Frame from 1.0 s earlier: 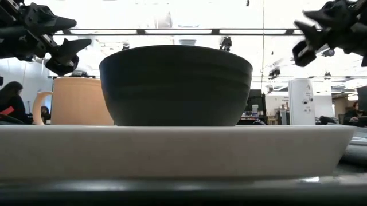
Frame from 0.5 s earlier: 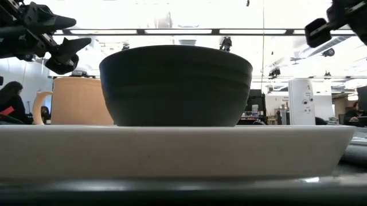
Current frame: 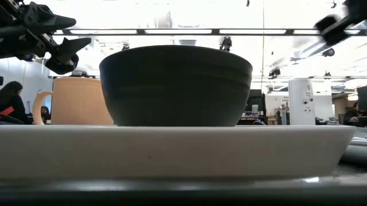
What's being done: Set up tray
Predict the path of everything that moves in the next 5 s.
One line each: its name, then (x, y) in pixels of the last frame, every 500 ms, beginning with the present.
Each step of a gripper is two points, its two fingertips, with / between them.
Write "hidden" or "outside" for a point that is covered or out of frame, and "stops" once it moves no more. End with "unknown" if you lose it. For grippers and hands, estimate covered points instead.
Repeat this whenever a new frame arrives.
robot's left gripper: (89, 41)/(78, 25) (88, 37)/(76, 21) (87, 35)/(76, 19) (87, 35)/(76, 19) (87, 35)/(76, 19) (87, 35)/(76, 19) (87, 35)/(76, 19) (89, 43)/(78, 27) (91, 55)/(81, 40) (92, 67)/(83, 53) (92, 77)/(83, 64)
robot's right gripper: outside (309, 1)/(305, 7) (304, 28)/(301, 34) (290, 52)/(288, 56) stops

